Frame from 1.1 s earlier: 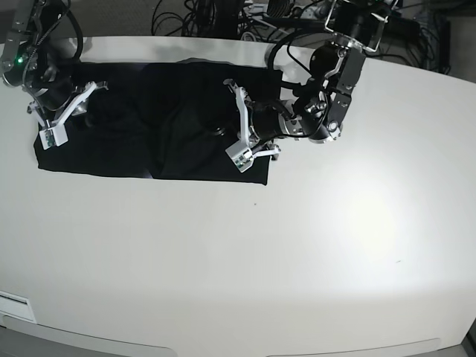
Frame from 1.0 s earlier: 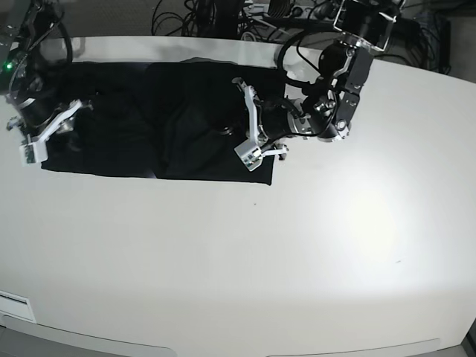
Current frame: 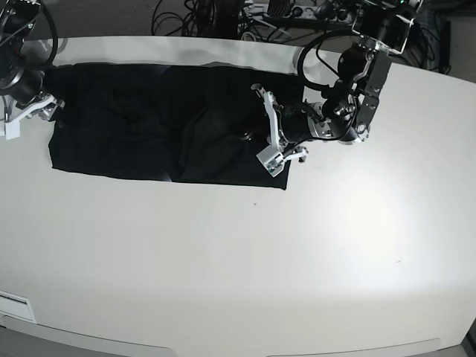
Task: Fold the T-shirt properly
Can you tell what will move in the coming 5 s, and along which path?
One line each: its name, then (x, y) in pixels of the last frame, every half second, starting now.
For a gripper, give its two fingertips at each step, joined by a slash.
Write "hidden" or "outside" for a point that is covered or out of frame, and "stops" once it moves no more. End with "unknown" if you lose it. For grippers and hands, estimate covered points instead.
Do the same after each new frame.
black T-shirt with sun print: (174, 124) (141, 129) (107, 134) (104, 142) (132, 146) (157, 145) (172, 140) (177, 135) (178, 134) (185, 144) (197, 160)
robot's left gripper: (234, 129)/(234, 129) (234, 129)/(234, 129) (240, 146)/(236, 140) (250, 136)/(245, 130) (248, 132)/(243, 125) (248, 132)/(242, 125) (247, 132)/(242, 125) (238, 123)/(238, 122) (173, 119)/(173, 118) (180, 105)/(179, 104) (234, 179)/(234, 179)
robot's right gripper: (78, 128)/(60, 123) (98, 123)/(92, 123) (43, 130)/(39, 131) (44, 164)/(40, 164) (98, 171)/(95, 172) (133, 160)/(130, 162) (217, 115)/(206, 137) (181, 195)/(180, 196) (169, 214)/(168, 215) (151, 196)/(151, 196) (132, 135)/(132, 135)

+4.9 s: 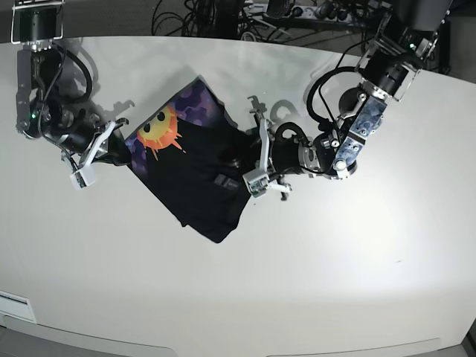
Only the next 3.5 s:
black T-shirt with sun print: (195, 158) (205, 165) (210, 168) stops
robot's left gripper: (228, 162)/(227, 162) (229, 197)/(229, 197) (238, 236)/(238, 236) (221, 176)/(221, 175) (296, 139)/(296, 138) (311, 28)/(310, 27) outside (338, 6)/(338, 6)
robot's right gripper: (131, 148)/(131, 149) (159, 109)/(158, 109) (162, 133)/(161, 134) (169, 131)/(168, 132) (105, 107)/(104, 108) (117, 24)/(116, 24) outside outside

